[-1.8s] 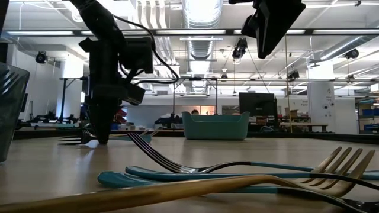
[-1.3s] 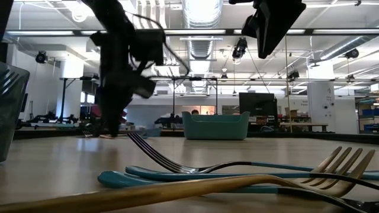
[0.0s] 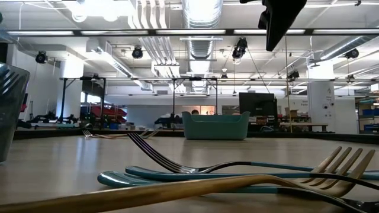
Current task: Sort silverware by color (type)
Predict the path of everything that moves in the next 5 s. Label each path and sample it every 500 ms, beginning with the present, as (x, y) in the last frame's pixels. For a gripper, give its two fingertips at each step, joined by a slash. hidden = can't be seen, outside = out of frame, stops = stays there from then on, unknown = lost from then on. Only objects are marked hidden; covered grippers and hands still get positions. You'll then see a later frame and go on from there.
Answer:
teal-handled fork: (249, 163) (249, 163) (249, 163) (249, 163) (249, 163) (249, 163) (251, 164) (248, 158) (192, 65) (164, 7) (154, 3)
robot's left gripper: outside outside outside outside outside outside outside (8, 44)/outside (69, 42)/(63, 37) (116, 11)/(120, 6) (126, 2)/outside
robot's right gripper: (272, 48)/(271, 51) (267, 42)/(266, 46) (248, 20)/(248, 26) (231, 58)/(229, 63) (220, 72)/(219, 79) (249, 129)/(244, 129) (263, 180)/(257, 175) (244, 159)/(244, 159) (186, 64)/(186, 64) outside outside

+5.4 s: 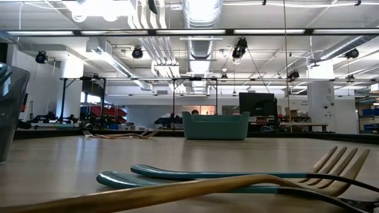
teal-handled fork: (152, 2) hidden hidden hidden (138, 1) hidden hidden hidden hidden hidden hidden

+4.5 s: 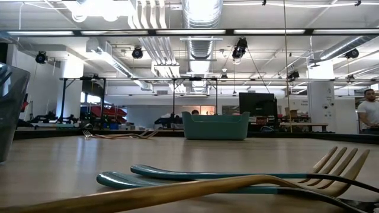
robot's right gripper: outside outside outside/(216, 8) (258, 59)/(255, 75) (281, 124)/(271, 132) (291, 165)/(279, 165) (307, 191)/(291, 186) (301, 196)/(285, 190) (273, 159)/(264, 160) (248, 147)/(247, 151) (225, 187)/(229, 185)

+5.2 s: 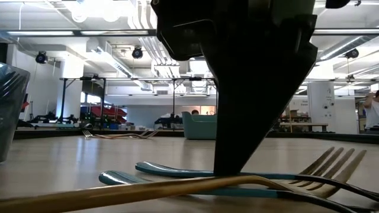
teal-handled fork: (273, 176) (266, 152) (246, 90) (155, 5) (132, 0) (143, 1) (147, 3) stops
gold fork: (189, 186) (244, 186) stops
robot's left gripper: outside outside outside outside outside outside outside outside (140, 0)/outside outside outside
robot's right gripper: (225, 185)/(226, 184) (213, 145)/(214, 145) (182, 75)/(182, 75) outside outside outside outside outside outside outside outside

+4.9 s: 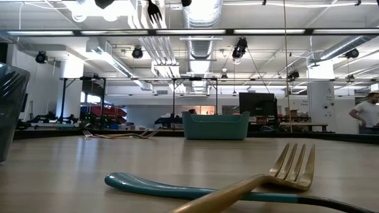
teal-handled fork: (150, 2) (144, 2) (137, 2) hidden hidden hidden hidden hidden hidden hidden hidden
gold fork: (244, 186) (244, 186) (244, 186) (244, 186) (244, 186) (244, 186) (244, 186) (244, 186) (244, 186) (228, 181) (189, 166)
robot's right gripper: outside outside outside outside/(191, 8) (192, 15)/(195, 22) (201, 2)/(205, 13) outside/(211, 3) (252, 37)/(242, 47) (286, 114)/(265, 119) (288, 183)/(261, 179) (236, 180)/(234, 180)

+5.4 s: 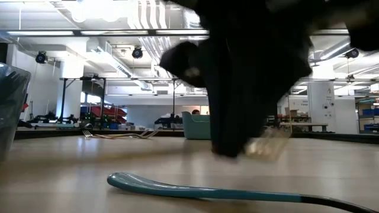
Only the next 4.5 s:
gold fork: (157, 155) (135, 55) (163, 62) (193, 87) (208, 106) (209, 109) (211, 112) (208, 119) stops
robot's right gripper: (227, 151)/(226, 151) (178, 67)/(178, 68) (186, 65)/(186, 65) (211, 93)/(211, 93) (217, 110)/(217, 110) (217, 108)/(217, 108) (220, 113)/(220, 113) (227, 113)/(227, 115) (246, 89)/(246, 90) (249, 66)/(250, 68)

